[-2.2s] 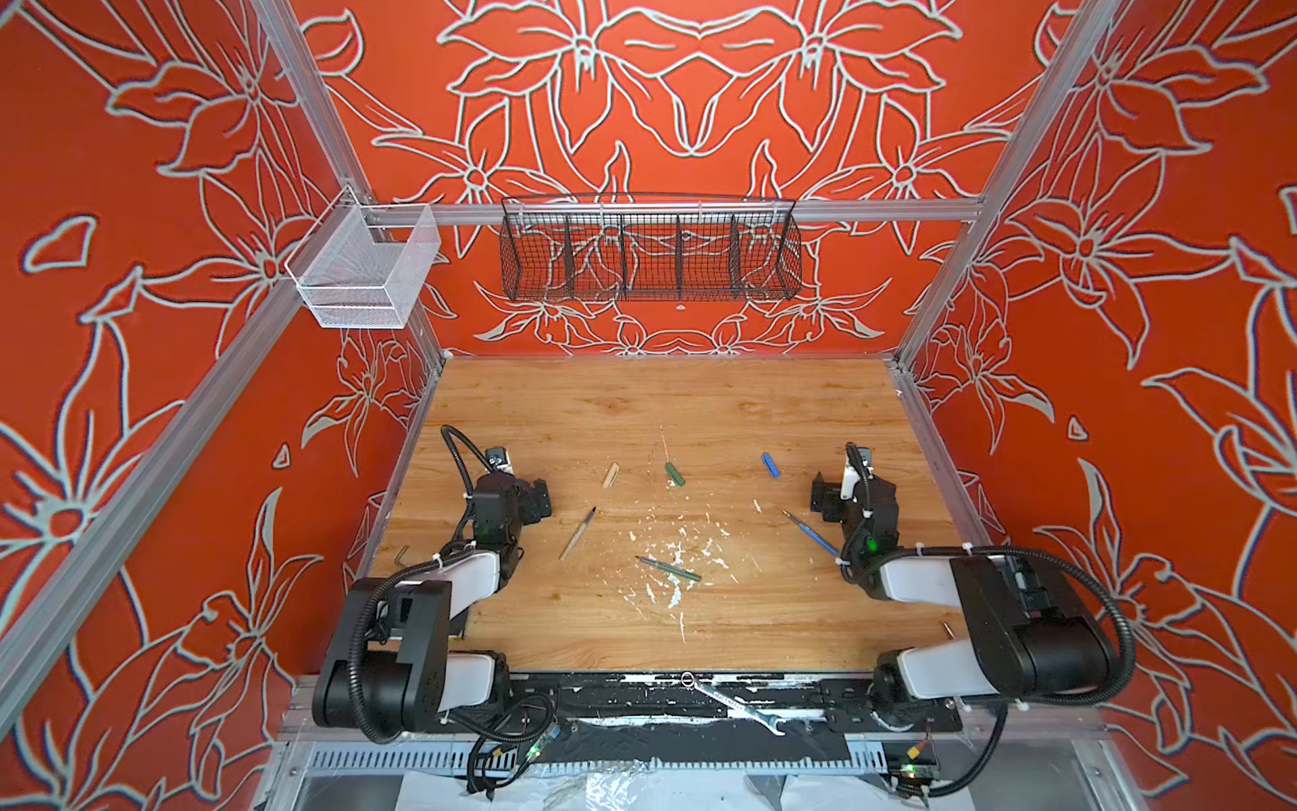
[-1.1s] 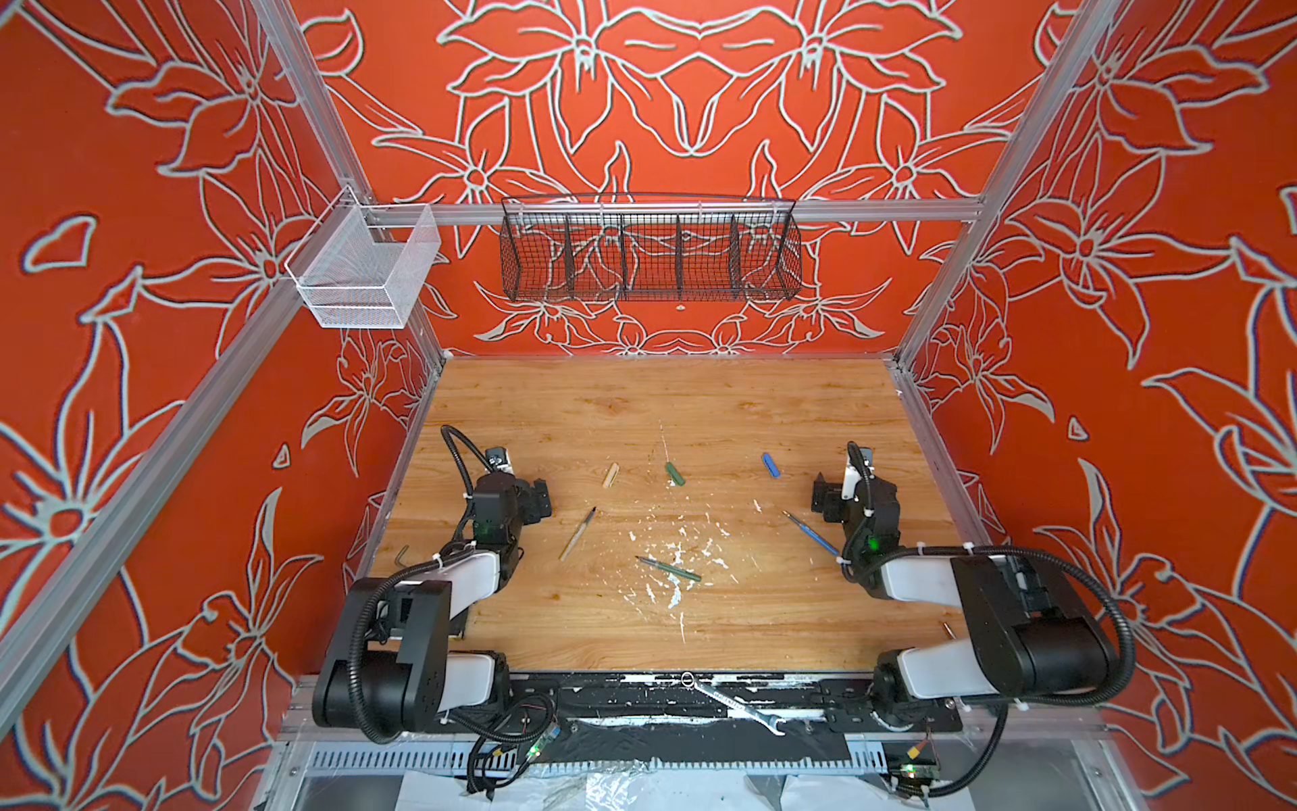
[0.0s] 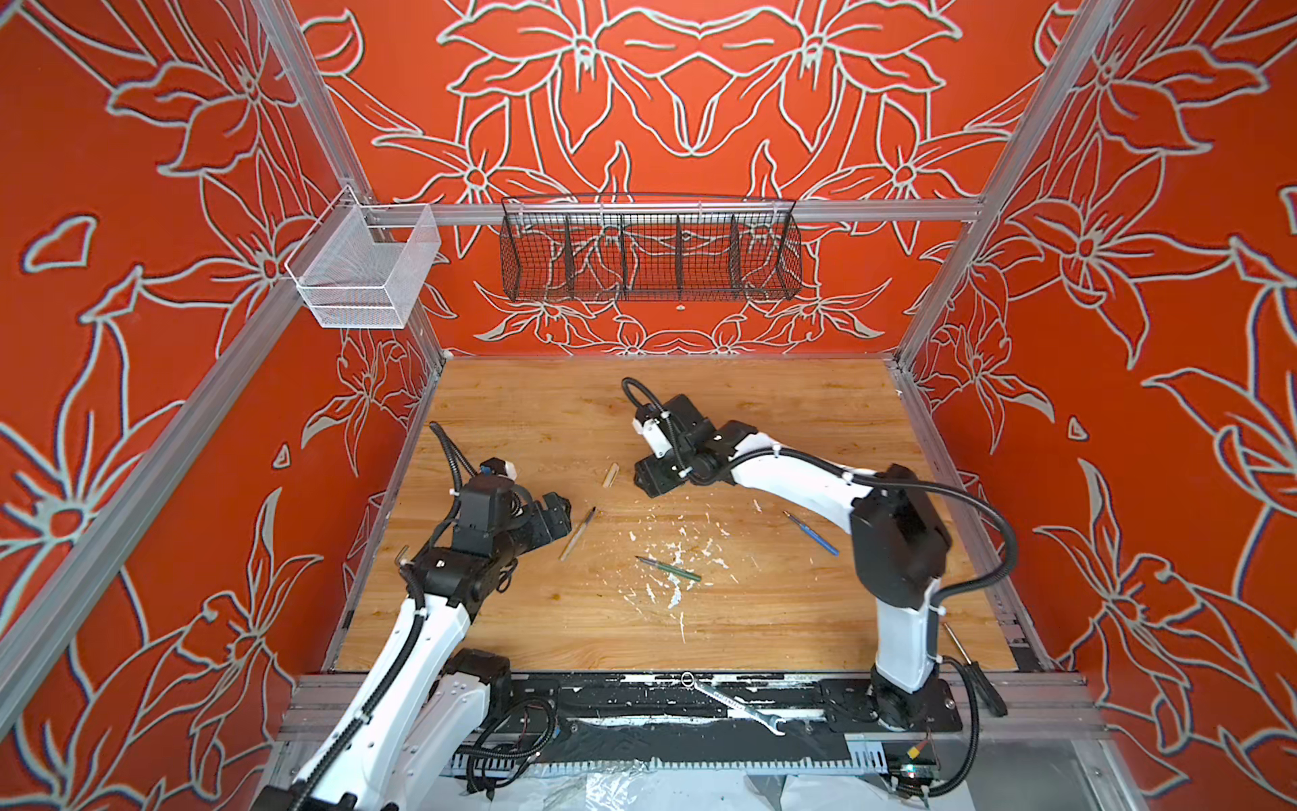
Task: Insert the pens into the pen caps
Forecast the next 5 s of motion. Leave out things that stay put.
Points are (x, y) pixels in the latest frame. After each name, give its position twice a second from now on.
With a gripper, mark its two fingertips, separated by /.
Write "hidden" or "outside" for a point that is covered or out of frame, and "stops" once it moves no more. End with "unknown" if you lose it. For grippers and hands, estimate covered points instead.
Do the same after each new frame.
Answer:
beige pen cap: (610, 476) hidden hidden hidden hidden hidden hidden hidden hidden (636, 489) hidden
right gripper: (640, 489)/(648, 474) (612, 481)/(629, 477) (602, 477)/(621, 480) (603, 476)/(621, 480) (603, 474)/(622, 478) (599, 474)/(616, 478) (605, 477)/(621, 481) (615, 482)/(632, 485) stops

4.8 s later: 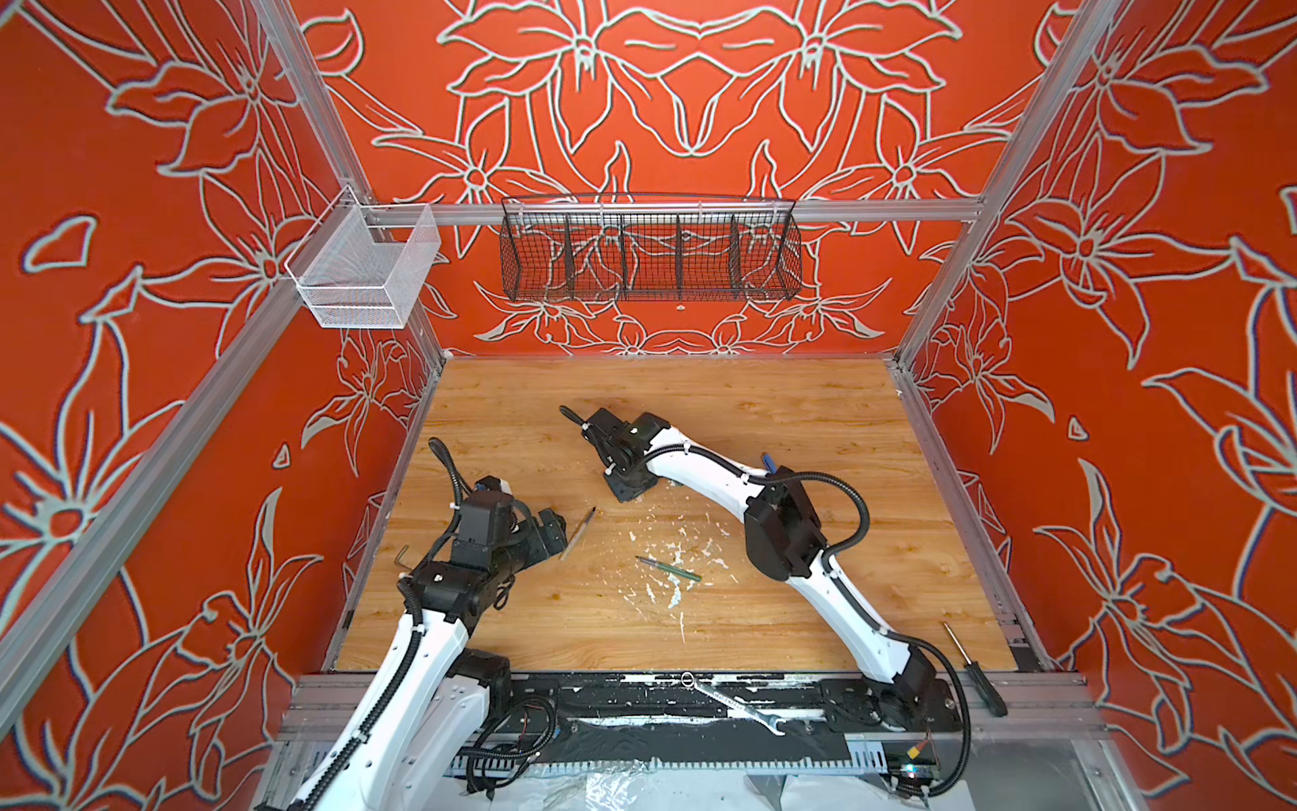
left gripper: (551, 529)/(563, 539) (551, 529)/(563, 539) (551, 529)/(563, 539) (552, 529)/(566, 539) (556, 530)/(570, 539) (562, 531)/(578, 539) (566, 532)/(588, 540) stops
right gripper: (620, 491)/(640, 485) (620, 491)/(640, 485) (620, 491)/(638, 485) (624, 492)/(635, 487) (626, 493)/(634, 489) (634, 493)/(642, 489) (653, 496)/(661, 492) (666, 501)/(674, 497) stops

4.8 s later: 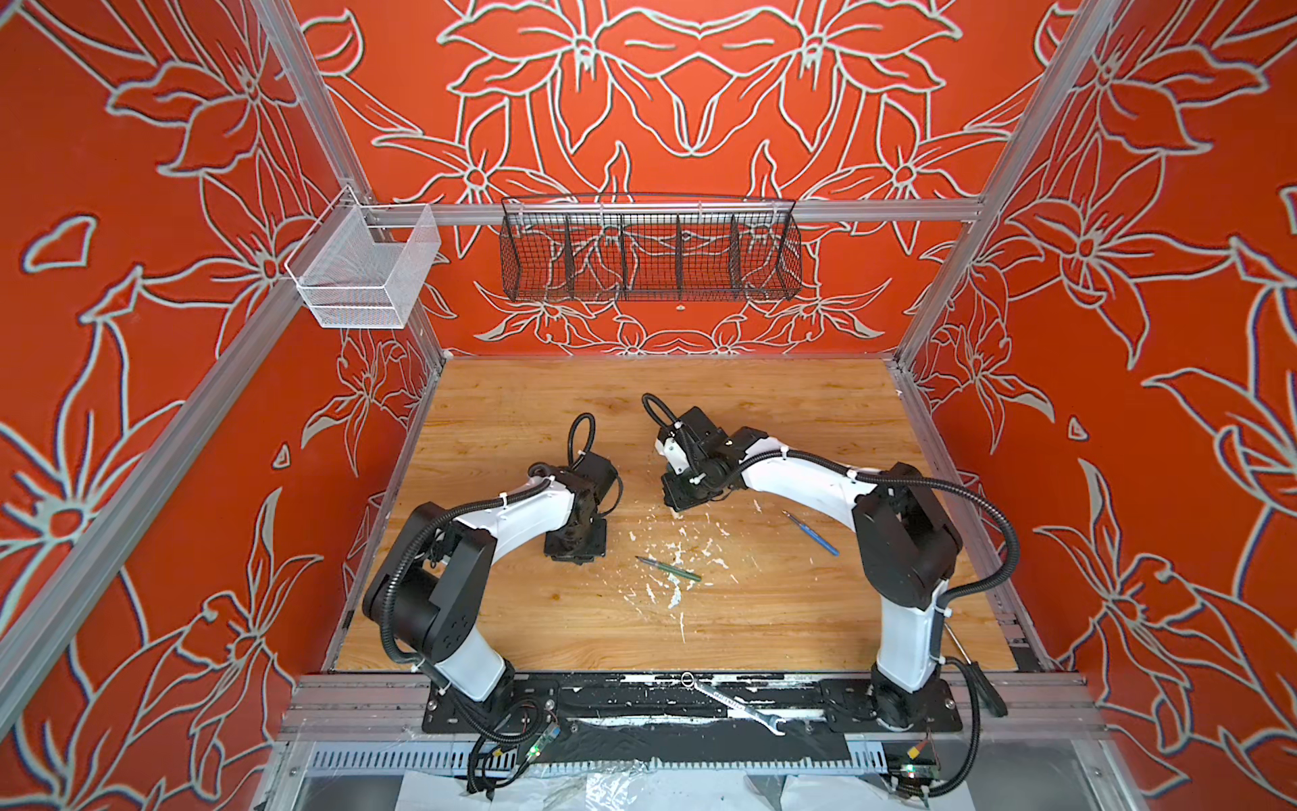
right gripper: (673, 501)/(681, 497) (673, 501)/(681, 497) (655, 514)/(663, 510) (646, 527)/(654, 523) (643, 529)/(651, 525) (644, 529)/(652, 525) (646, 525)/(654, 521) (651, 511)/(659, 507) (654, 507)/(662, 503) (655, 506)/(663, 502) (659, 496)/(664, 490)

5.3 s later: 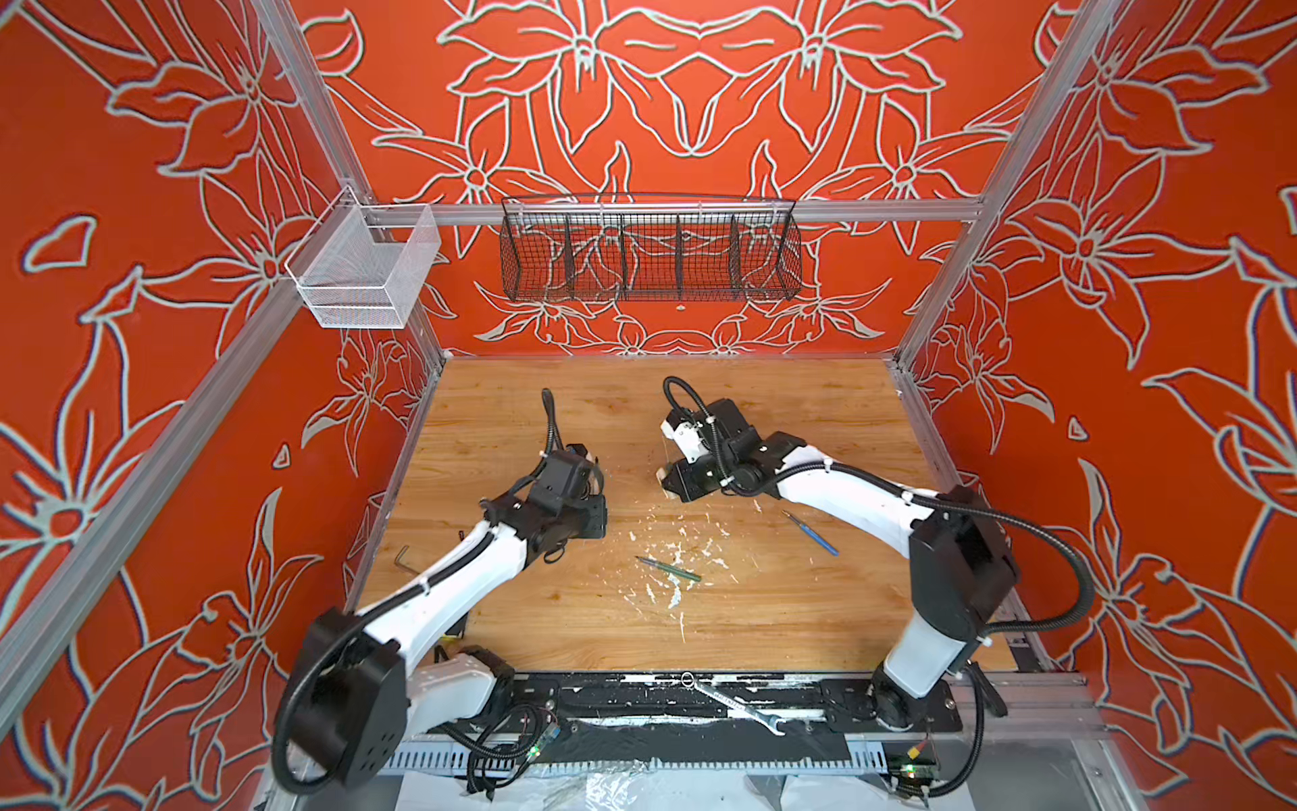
beige pen cap: (661, 478) (697, 444) (711, 423) (714, 415) (704, 414) (696, 414) (692, 414) (689, 418) stops
beige pen: hidden (628, 489) (663, 479) stops
left gripper: (592, 517)/(600, 519) (620, 507)/(630, 509) (652, 499)/(663, 503) (663, 495)/(673, 499) stops
right gripper: (663, 487)/(665, 478) (693, 452)/(695, 444) (707, 429)/(709, 421) (710, 422)/(712, 414) (700, 421)/(702, 413) (692, 420)/(695, 412) (688, 421)/(692, 412) (685, 424)/(689, 416) stops

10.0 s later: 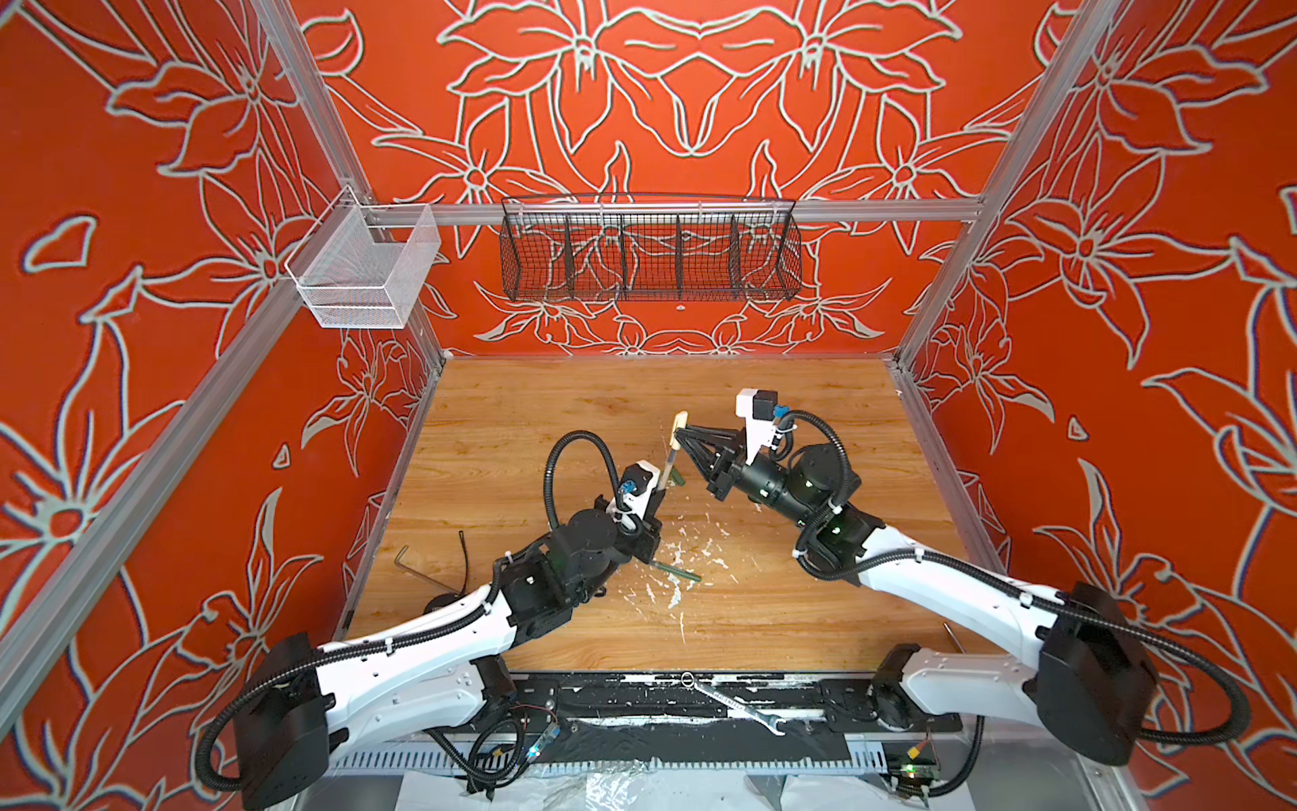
beige pen cap: (677, 430) (677, 430) (681, 430) (683, 428) (683, 431) (683, 434) (681, 420) (687, 434) (691, 431) (695, 429) (703, 424)
beige pen: (665, 470) (665, 470) (668, 468) (670, 467) (673, 465) (675, 462) (673, 450) (677, 464) (681, 463) (685, 461) (691, 458)

